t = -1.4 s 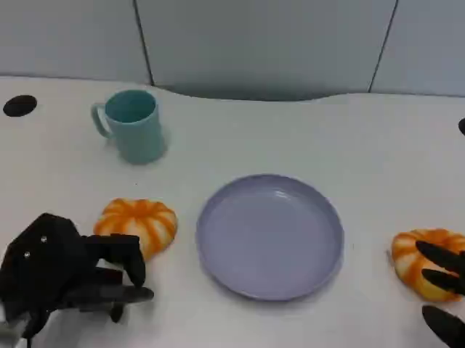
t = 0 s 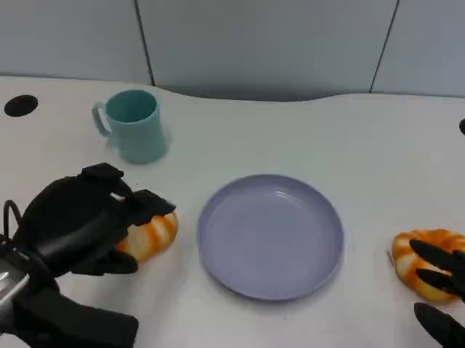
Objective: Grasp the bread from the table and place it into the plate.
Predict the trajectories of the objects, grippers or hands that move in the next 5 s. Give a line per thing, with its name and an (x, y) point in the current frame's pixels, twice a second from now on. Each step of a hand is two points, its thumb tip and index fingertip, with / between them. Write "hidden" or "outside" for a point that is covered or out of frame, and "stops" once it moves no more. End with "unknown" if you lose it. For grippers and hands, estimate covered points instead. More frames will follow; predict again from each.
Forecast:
orange striped bread: (135, 229) (135, 229) (137, 225) (147, 214) (154, 199) (160, 184) (167, 170) (210, 181) (252, 191) (277, 211) (276, 223)
left robot hand: (136, 267)/(174, 208) (120, 265)/(171, 184) (122, 245)/(157, 202) (134, 241)/(158, 194) (141, 231)/(162, 181) (148, 221)/(166, 167) (155, 210)/(171, 153) (193, 219)/(213, 163) (230, 228)/(256, 174) (236, 237)/(279, 190) (232, 241)/(288, 192)
right robot hand: (416, 306)/(411, 242) (413, 305)/(408, 241) (413, 307)/(408, 242) (415, 307)/(411, 242) (416, 304)/(412, 239) (416, 301)/(413, 235) (417, 298)/(413, 232) (417, 300)/(413, 234) (416, 302)/(412, 236) (415, 302)/(410, 236) (412, 302)/(408, 236)

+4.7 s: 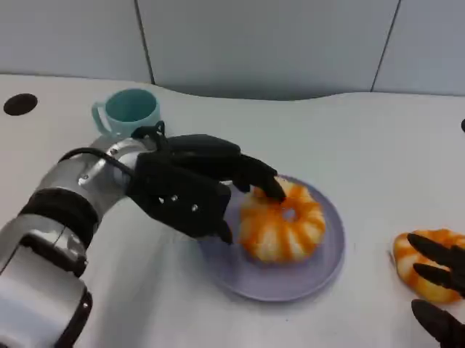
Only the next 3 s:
left robot hand: (230, 241)/(283, 199) (226, 226)/(286, 172) (191, 204)/(248, 138) (148, 227)/(183, 169) (143, 279)/(149, 258) (146, 290)/(144, 286) (150, 291)/(149, 290)
right robot hand: (413, 302)/(408, 236) (413, 303)/(408, 236) (415, 303)/(410, 237) (417, 303)/(413, 237) (420, 304)/(416, 239) (420, 304)/(416, 239) (423, 307)/(417, 242)

